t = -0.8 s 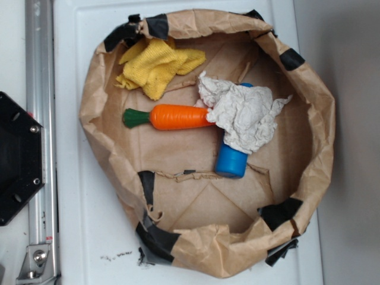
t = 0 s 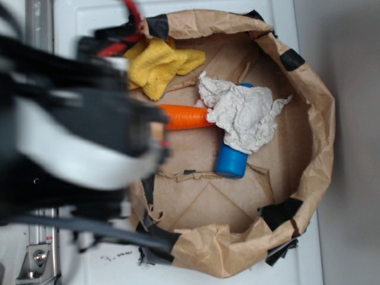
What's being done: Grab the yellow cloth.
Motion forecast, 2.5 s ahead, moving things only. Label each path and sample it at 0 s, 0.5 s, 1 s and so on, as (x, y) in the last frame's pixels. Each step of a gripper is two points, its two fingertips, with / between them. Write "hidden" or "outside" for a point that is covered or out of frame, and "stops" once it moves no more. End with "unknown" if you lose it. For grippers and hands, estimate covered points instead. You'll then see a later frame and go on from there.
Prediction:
yellow cloth: (156, 66) hidden hidden hidden hidden (135, 61)
orange toy carrot: (175, 117) (175, 117) (182, 119) (199, 134) (203, 138) (203, 138)
crumpled white paper: (243, 113) (243, 113) (248, 110) (248, 107) stops
blue plastic bottle: (237, 134) (237, 134) (244, 136) (248, 137) stops
black robot gripper: (128, 107)/(128, 163) (182, 85)/(185, 131) (177, 68)/(183, 113) (155, 53)/(167, 95) (153, 60)/(161, 83) (147, 58)/(152, 69)

